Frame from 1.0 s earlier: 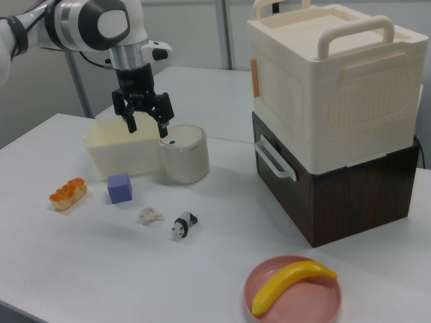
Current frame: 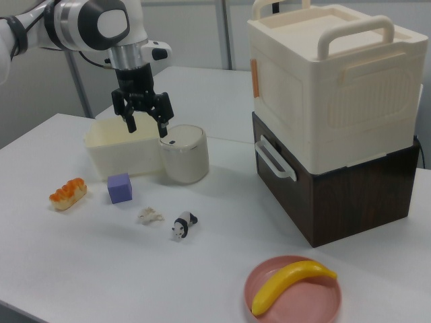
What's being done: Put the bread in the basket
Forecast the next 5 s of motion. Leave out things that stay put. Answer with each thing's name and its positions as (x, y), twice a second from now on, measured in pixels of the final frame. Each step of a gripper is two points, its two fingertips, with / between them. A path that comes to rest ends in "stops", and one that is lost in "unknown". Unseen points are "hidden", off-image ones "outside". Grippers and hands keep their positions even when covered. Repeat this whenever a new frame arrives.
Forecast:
golden bread roll: (69, 194) (69, 194) (69, 194) (69, 194) (69, 194) (69, 194) (69, 194) (73, 175) (79, 148) (88, 126) (112, 138)
gripper: (164, 136)/(136, 132) (163, 141)/(135, 137) (155, 154)/(126, 151) (153, 158)/(123, 157) (126, 160)/(95, 157) (88, 169)/(62, 166) (79, 194)/(55, 191) (78, 202)/(66, 201) (64, 163)/(57, 163) (99, 133)/(90, 130) (122, 132)/(113, 125)

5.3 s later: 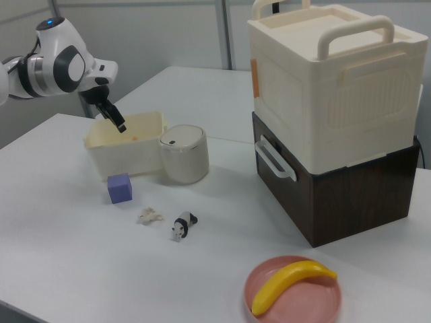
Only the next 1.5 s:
gripper: (125, 132)/(111, 119) (125, 139)/(106, 132) (139, 136)/(112, 133) (152, 137)/(124, 133)

